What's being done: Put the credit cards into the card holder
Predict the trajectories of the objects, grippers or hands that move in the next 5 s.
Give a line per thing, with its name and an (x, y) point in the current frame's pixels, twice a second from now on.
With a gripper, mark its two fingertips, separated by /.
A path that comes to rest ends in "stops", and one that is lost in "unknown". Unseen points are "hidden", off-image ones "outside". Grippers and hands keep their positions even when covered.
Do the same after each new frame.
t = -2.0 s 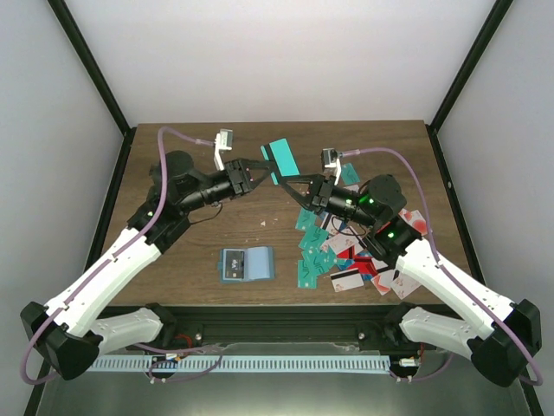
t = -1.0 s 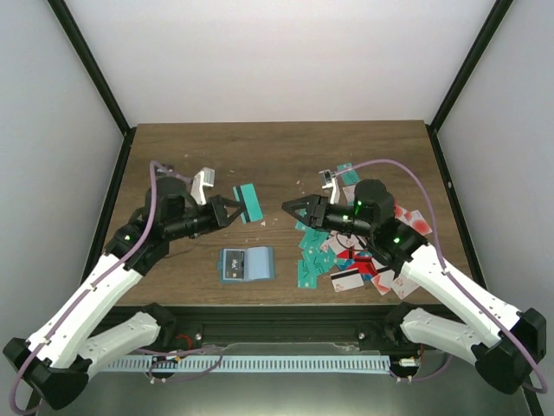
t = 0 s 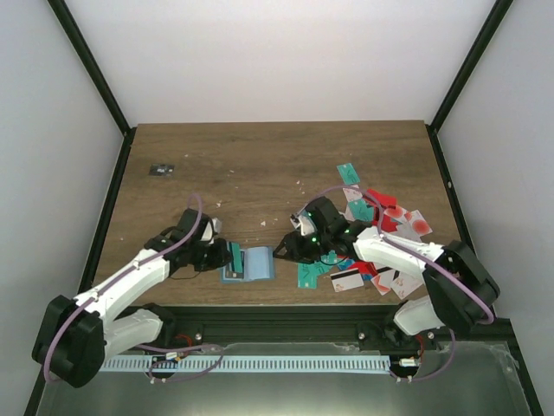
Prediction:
teal card with black stripe: (235, 257) (240, 257) (243, 258) (245, 261) (247, 262) (248, 264) (254, 263) (257, 262) (259, 263) (262, 263) (264, 263)
robot's left gripper: (232, 258)/(233, 258) (238, 258)/(239, 257) (241, 260)/(241, 260) (242, 263)/(242, 263) (244, 265)/(244, 264) (246, 266)/(246, 265) (250, 264)/(250, 264) (253, 263)/(253, 263) (253, 264)/(253, 264) (256, 264)/(256, 264) (259, 265)/(259, 264)
robot's right gripper: (273, 255)/(284, 257) (272, 260)/(281, 263) (270, 263)/(279, 266) (271, 267)/(279, 270) (271, 269)/(277, 271) (271, 269)/(277, 271) (270, 269)/(277, 271) (275, 263)/(281, 264) (277, 262)/(278, 262) stops

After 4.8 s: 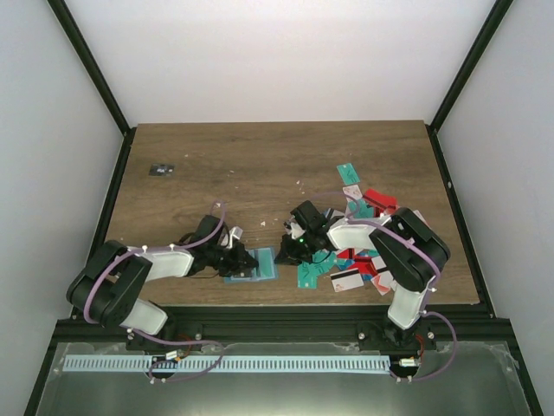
robot's left gripper: (258, 264)/(258, 264) (258, 266)/(260, 265) (249, 269)/(258, 264) (238, 269)/(251, 264) (236, 266)/(241, 265) (242, 269)/(244, 268) (246, 270)/(247, 270) stops
robot's right gripper: (276, 262)/(276, 262) (277, 262)/(277, 263) (283, 264)/(284, 265) (288, 257)/(292, 258) (279, 251)/(286, 253) (272, 254)/(279, 257) (269, 258)/(276, 260) (264, 266)/(272, 269) (259, 266)/(267, 269) (257, 268)/(265, 271) (254, 268)/(262, 270)

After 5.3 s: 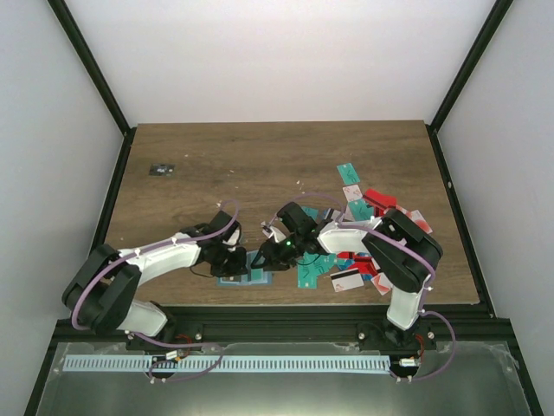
teal VIP card: (315, 263) (315, 263) (315, 263) (315, 263) (315, 263) (315, 263) (320, 275) (331, 298) (333, 302) (331, 300) (328, 298)
teal VIP card: (306, 275) (306, 275) (306, 275) (306, 275) (306, 275) (306, 275) (308, 282) (312, 297) (312, 301) stops
robot's left gripper: (246, 272)/(246, 272) (243, 260)/(243, 260) (214, 238)/(216, 238) (229, 245)/(235, 242) (283, 244)/(293, 243) (304, 246)/(314, 248) (309, 256)/(318, 259) (320, 286)/(329, 290) (312, 281)/(321, 284) (313, 293)/(321, 296) (312, 293)/(319, 296)
robot's right gripper: (252, 267)/(260, 269) (250, 266)/(259, 268) (215, 252)/(223, 253) (265, 241)/(281, 242) (323, 254)/(348, 266) (319, 270)/(344, 282) (320, 278)/(344, 292) (325, 299)/(347, 312) (325, 305)/(348, 319) (323, 302)/(347, 316) (322, 303)/(337, 314)

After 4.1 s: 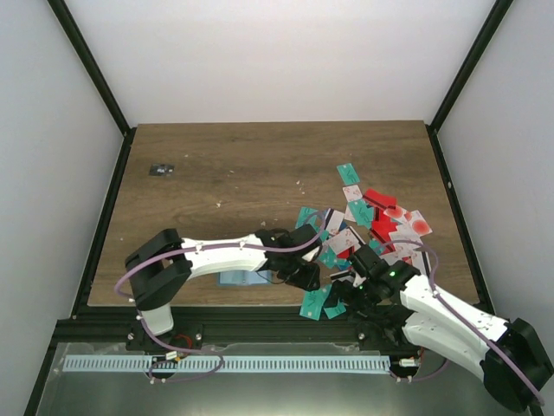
teal VIP card: (333, 302) (331, 300) (328, 297) (325, 291) (319, 272) (305, 246) (293, 229) (288, 228) (284, 232) (284, 242) (271, 260)
robot's left gripper: (308, 284)/(318, 287) (315, 294)/(323, 297) (313, 292)/(319, 294) (312, 287)/(318, 289) (299, 262)/(308, 265) (275, 231)/(288, 232) (285, 228)/(288, 227) (283, 225)/(283, 225) (278, 231)/(278, 231) (269, 235)/(277, 234) (226, 242)/(237, 239)
robot's right gripper: (324, 305)/(349, 319) (323, 301)/(346, 315) (322, 304)/(335, 314) (325, 306)/(328, 308) (324, 287)/(324, 287) (307, 260)/(307, 260) (297, 246)/(298, 246) (291, 236)/(296, 237) (289, 237)/(290, 237) (289, 243)/(289, 243) (274, 267)/(274, 267)

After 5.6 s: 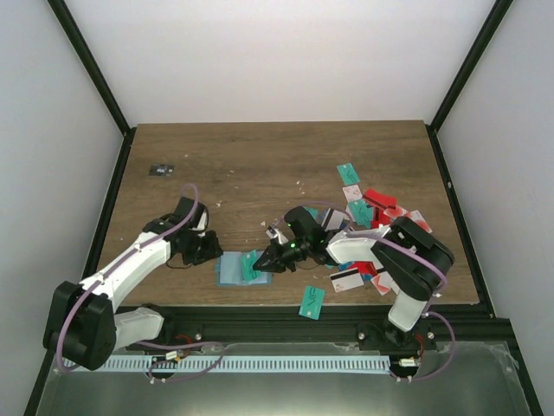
teal VIP card: (251, 265) (247, 271) (242, 269) (241, 265) (238, 263) (236, 263) (231, 264) (227, 267) stops
robot's left gripper: (213, 255)/(222, 252) (214, 260)/(222, 257) (215, 263)/(221, 261) (216, 266)/(221, 264) (216, 268)/(221, 265) (216, 268)/(220, 267) (215, 268)/(219, 267) (214, 264)/(218, 263) (215, 265)/(220, 263) (215, 264)/(220, 262) (217, 252)/(223, 250)
robot's right gripper: (254, 268)/(254, 268) (251, 273)/(252, 274) (246, 270)/(246, 270) (242, 266)/(243, 266) (239, 266)/(239, 266) (237, 266)/(238, 267) (232, 267)/(232, 267) (227, 270)/(228, 271) (224, 269)/(230, 271) (223, 266)/(237, 268) (232, 260)/(249, 259)

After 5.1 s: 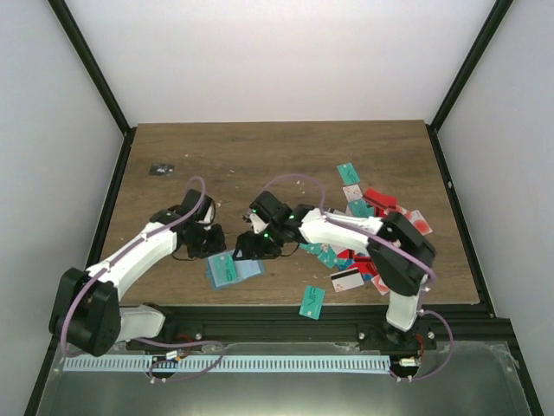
teal VIP card: (312, 302) (312, 302) (312, 302) (312, 302) (311, 301) (309, 293) (298, 262) (287, 234) (279, 215) (269, 217) (268, 224)
robot's left gripper: (219, 250)/(225, 248) (272, 267)/(277, 267) (307, 289)/(312, 290) (306, 299)/(310, 300) (306, 299)/(309, 300) (302, 288)/(306, 290) (280, 259)/(285, 260) (248, 249)/(271, 253) (239, 229)/(256, 229) (247, 227)/(254, 228) (253, 228)/(255, 229)
robot's right gripper: (234, 258)/(251, 258) (291, 292)/(312, 295) (309, 308)/(327, 314) (310, 309)/(324, 315) (312, 311)/(317, 313) (311, 304)/(311, 304) (299, 271)/(299, 271) (287, 242)/(288, 242) (283, 224)/(283, 224) (274, 229)/(274, 229) (275, 235)/(275, 235)

